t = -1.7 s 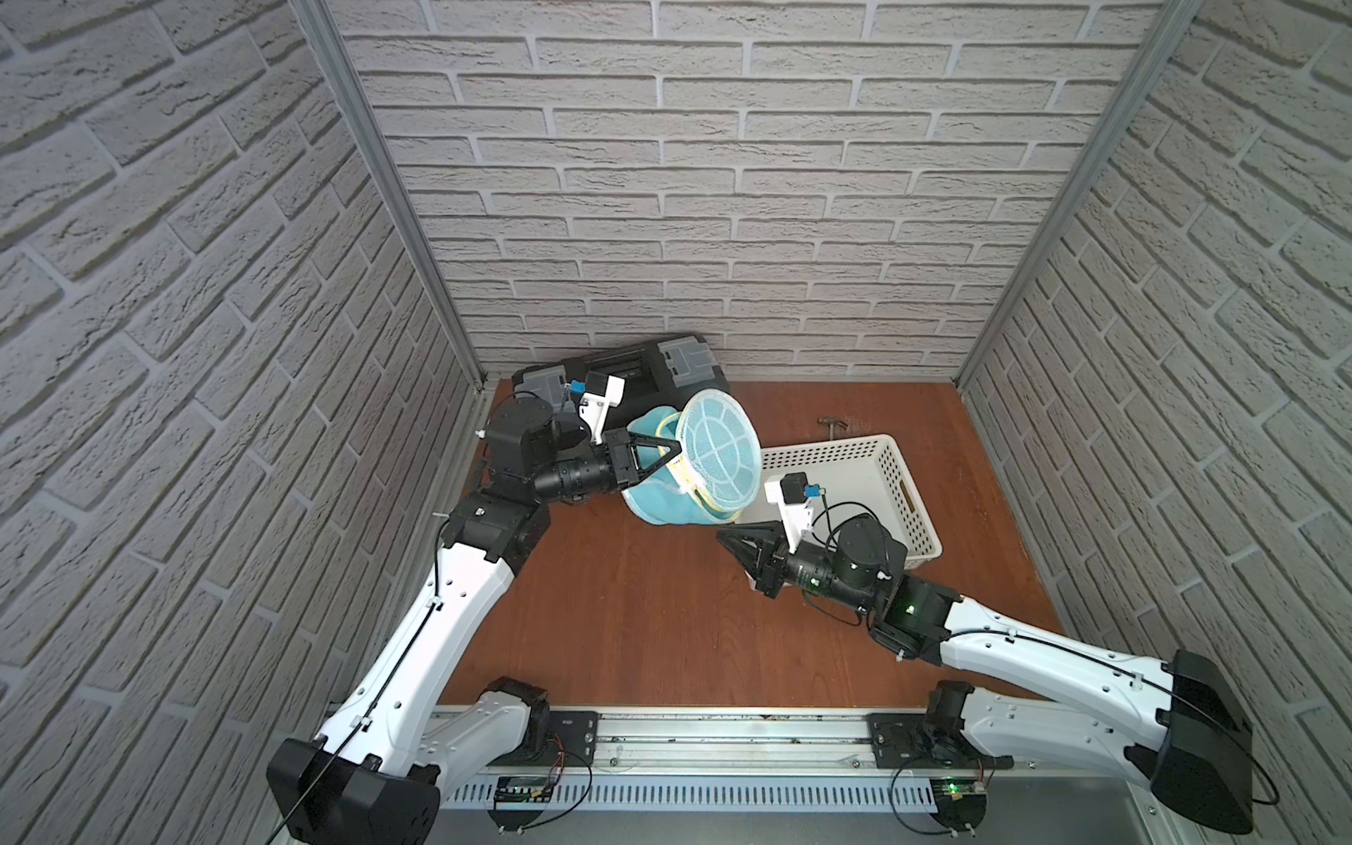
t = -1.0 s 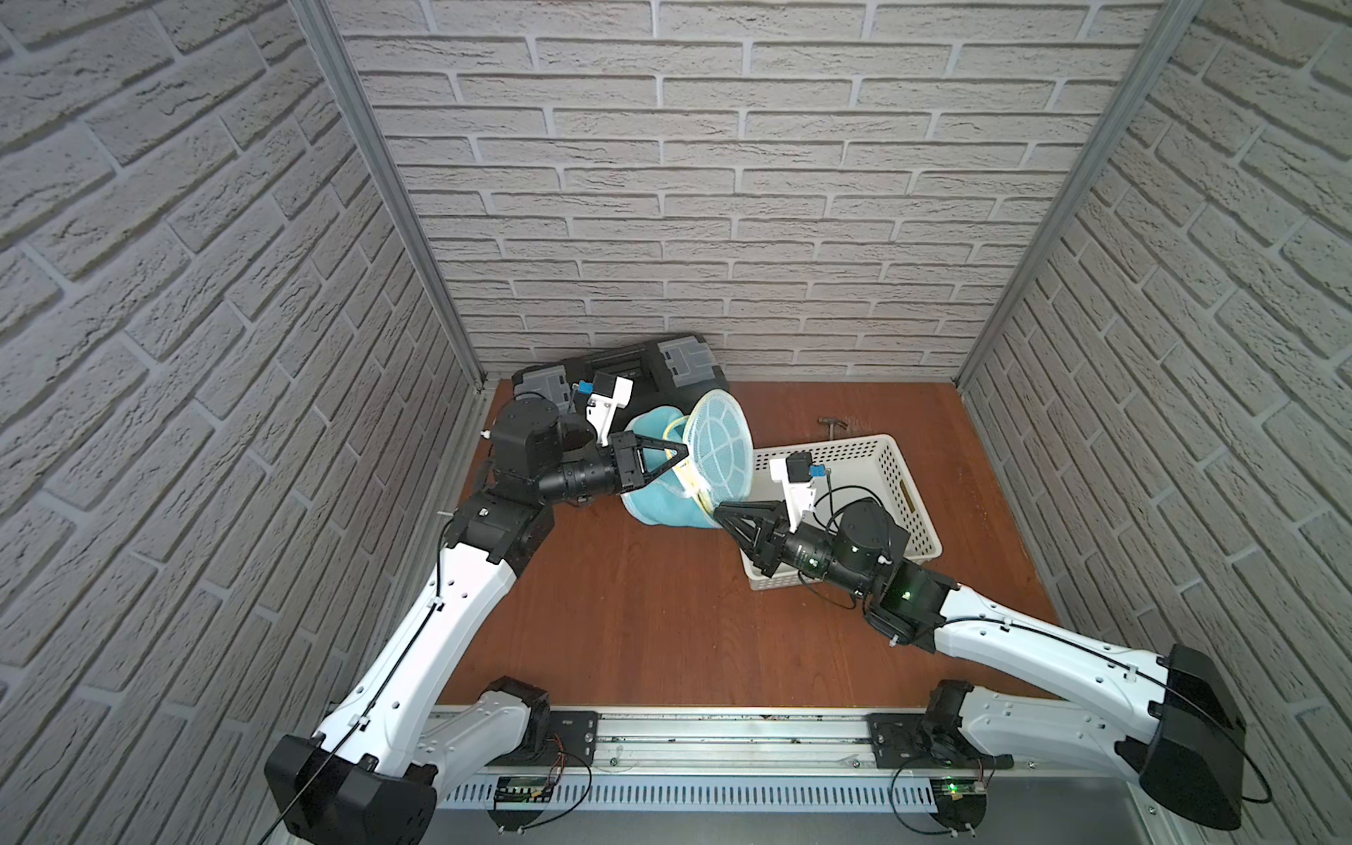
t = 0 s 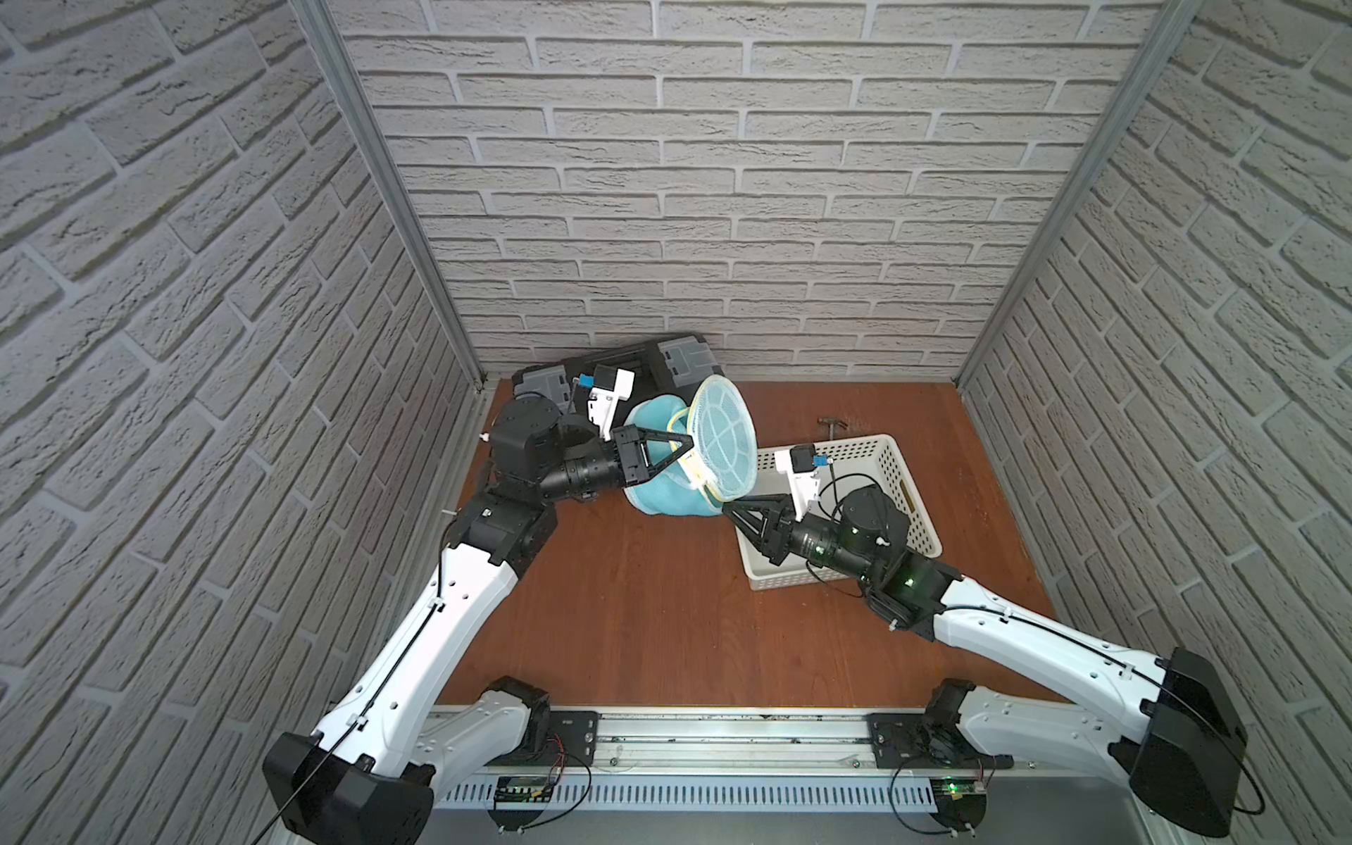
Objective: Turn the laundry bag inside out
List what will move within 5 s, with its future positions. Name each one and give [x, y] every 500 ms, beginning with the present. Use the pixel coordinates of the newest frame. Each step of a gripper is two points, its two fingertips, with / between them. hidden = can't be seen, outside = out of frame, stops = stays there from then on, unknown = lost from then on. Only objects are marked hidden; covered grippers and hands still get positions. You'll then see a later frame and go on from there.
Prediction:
turquoise mesh laundry bag: [693, 450] [699, 454] [702, 454] [714, 450] [720, 452] [725, 454] [722, 455] [717, 462] [708, 519] [710, 561] [713, 577]
robot's left gripper: [692, 443]/[692, 443] [697, 438]/[697, 438] [705, 434]/[705, 434] [712, 432]/[712, 432] [714, 432]/[715, 432] [717, 432]/[717, 432] [715, 432]/[715, 431] [708, 431]/[708, 431] [680, 440]/[705, 427] [619, 455]/[661, 481] [694, 488]/[701, 547]
robot's right gripper: [723, 508]/[729, 504] [727, 492]/[739, 481] [710, 511]/[717, 492] [715, 499]/[720, 481] [723, 488]/[727, 476] [726, 479]/[727, 477] [743, 496]/[744, 495] [750, 521]/[750, 520] [744, 524]/[745, 523] [739, 533]/[740, 532] [718, 547]/[718, 546]

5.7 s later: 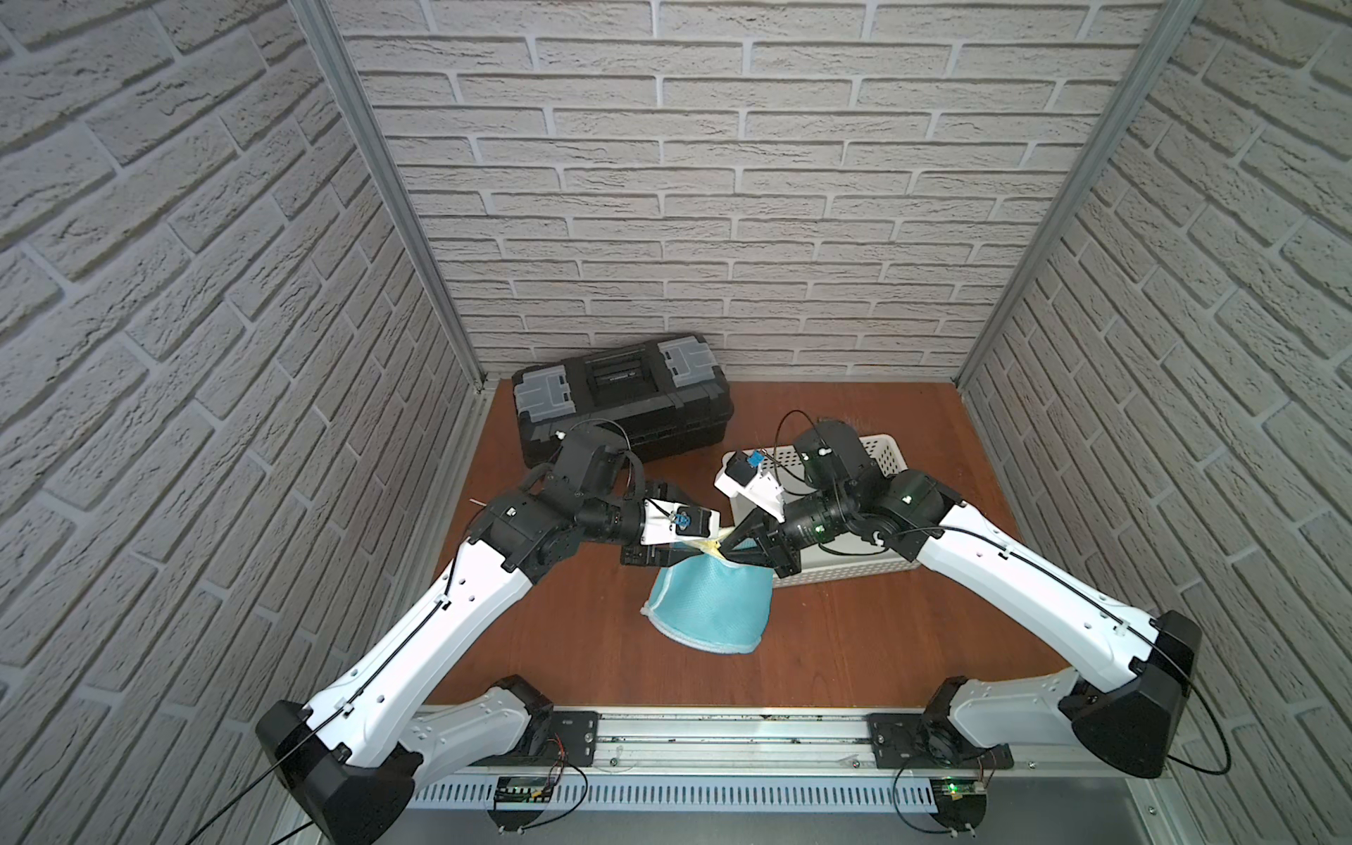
turquoise mesh laundry bag: [712, 596] [713, 580] [712, 572] [714, 571] [720, 594] [719, 604] [721, 603] [716, 566] [714, 553] [709, 575] [710, 594]
robot's left gripper: [706, 511]/[705, 548] [706, 537]/[706, 538] [702, 540]/[701, 541] [690, 543]/[690, 544] [698, 508]/[700, 562] [711, 522]/[713, 564] [716, 532]/[717, 556] [715, 542]/[715, 543] [686, 533]/[686, 535] [673, 502]/[678, 561] [706, 515]/[705, 575]
robot's right gripper: [717, 558]/[718, 557] [718, 559]/[718, 558] [748, 561]/[748, 560] [778, 572]/[779, 571] [758, 569]/[758, 568] [741, 568]/[741, 566] [735, 563]/[735, 562] [738, 563]/[738, 561] [761, 553]/[761, 552] [774, 561]/[774, 560] [736, 565]/[737, 564]

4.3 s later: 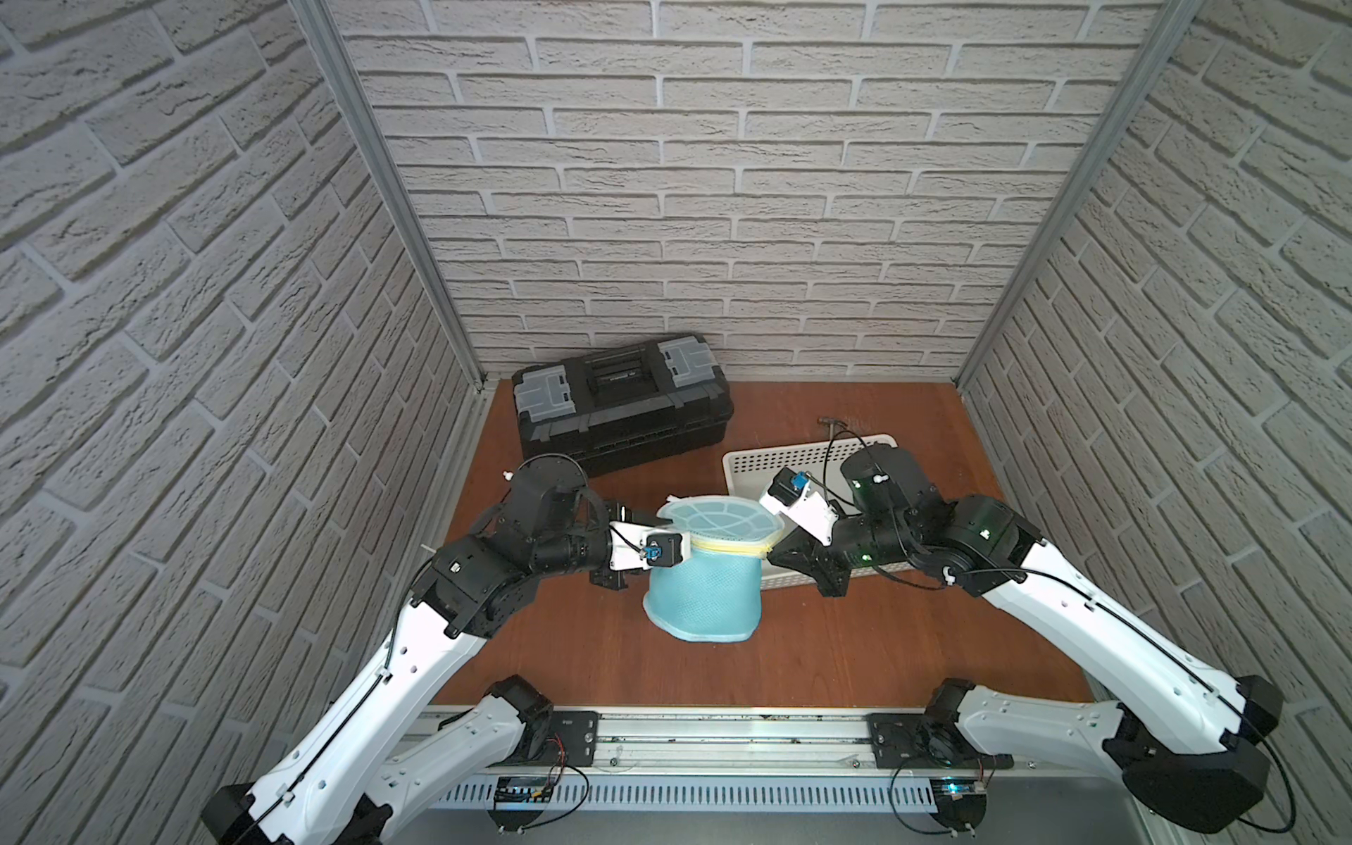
turquoise mesh laundry bag: [710, 568] [708, 589] [725, 597] [720, 579] [715, 583] [733, 596] [745, 598] [737, 584] [727, 577] [753, 591] [741, 582]
robot's left gripper: [673, 520]/[674, 542] [705, 516]/[704, 577] [704, 527]/[704, 561] [703, 542]/[703, 543] [671, 534]/[671, 535] [674, 512]/[679, 565] [711, 525]/[711, 572] [720, 545]/[720, 546] [688, 533]/[689, 533] [685, 516]/[690, 557] [723, 528]/[725, 567]
robot's right gripper: [771, 558]/[771, 557] [745, 565]/[746, 564] [729, 565]/[729, 564] [729, 566]/[729, 564] [760, 562]/[761, 561] [761, 572]/[761, 570] [740, 574]/[741, 572] [739, 571]/[740, 569] [774, 562]/[775, 561] [777, 564]/[778, 563] [747, 566]/[747, 564]

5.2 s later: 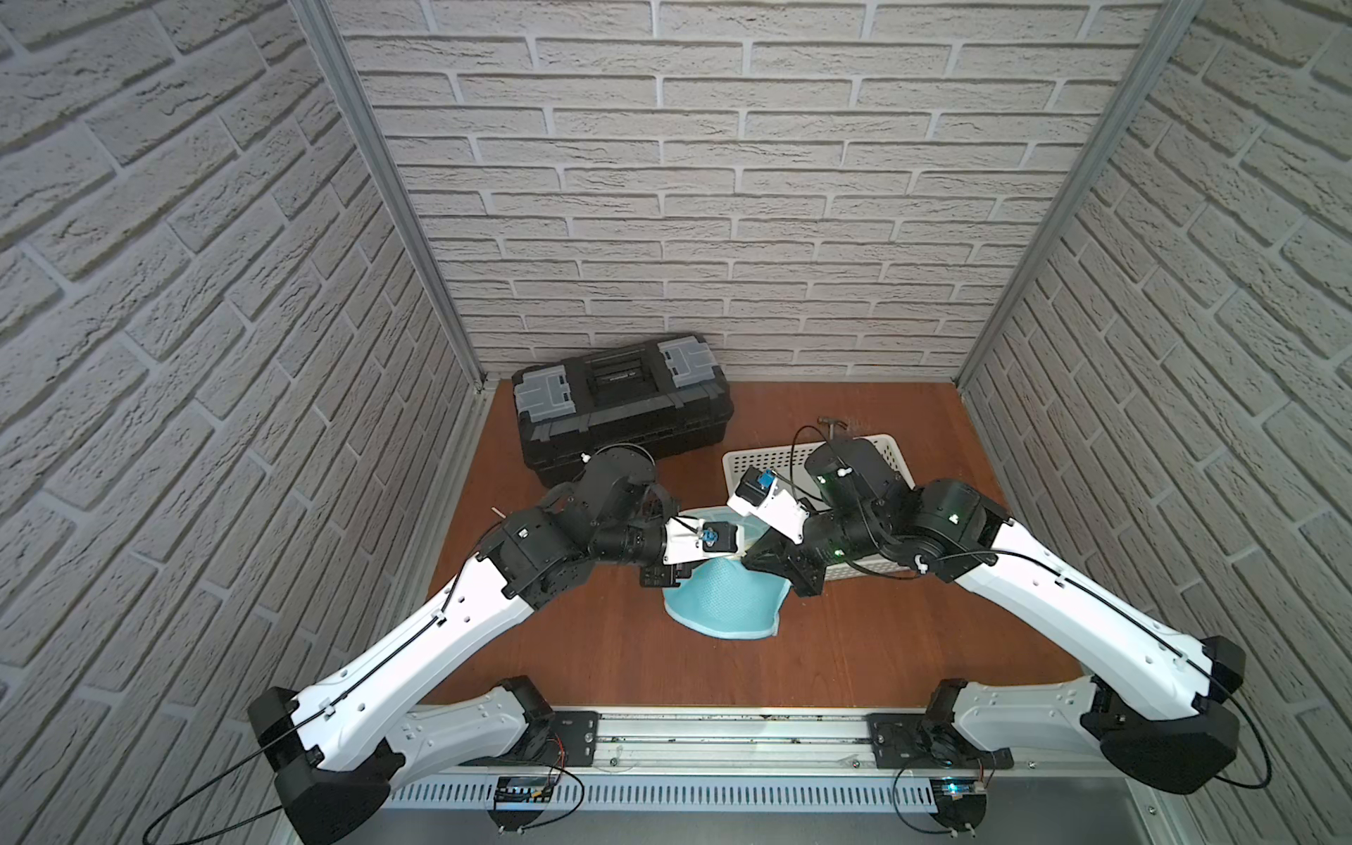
turquoise mesh laundry bag: [727, 575] [710, 560] [708, 558] [708, 554] [704, 550] [692, 541] [669, 526] [653, 524] [653, 540] stops
robot's left gripper: [723, 541]/[724, 550] [700, 547]/[700, 548] [693, 545]/[693, 546] [691, 544]/[691, 546] [689, 541]/[689, 543] [686, 541]/[686, 542] [669, 527]/[669, 528] [658, 525]/[659, 526] [657, 517]/[676, 555] [626, 475]/[672, 519] [500, 496]/[555, 488]
robot's right gripper: [745, 564]/[746, 563] [771, 556]/[771, 554] [778, 553]/[779, 552] [779, 547]/[780, 546] [777, 536]/[778, 535] [775, 532]/[782, 523] [790, 539]/[811, 506] [800, 530]/[826, 500] [810, 526]/[838, 497] [860, 477]/[905, 467] [901, 515]/[944, 524]

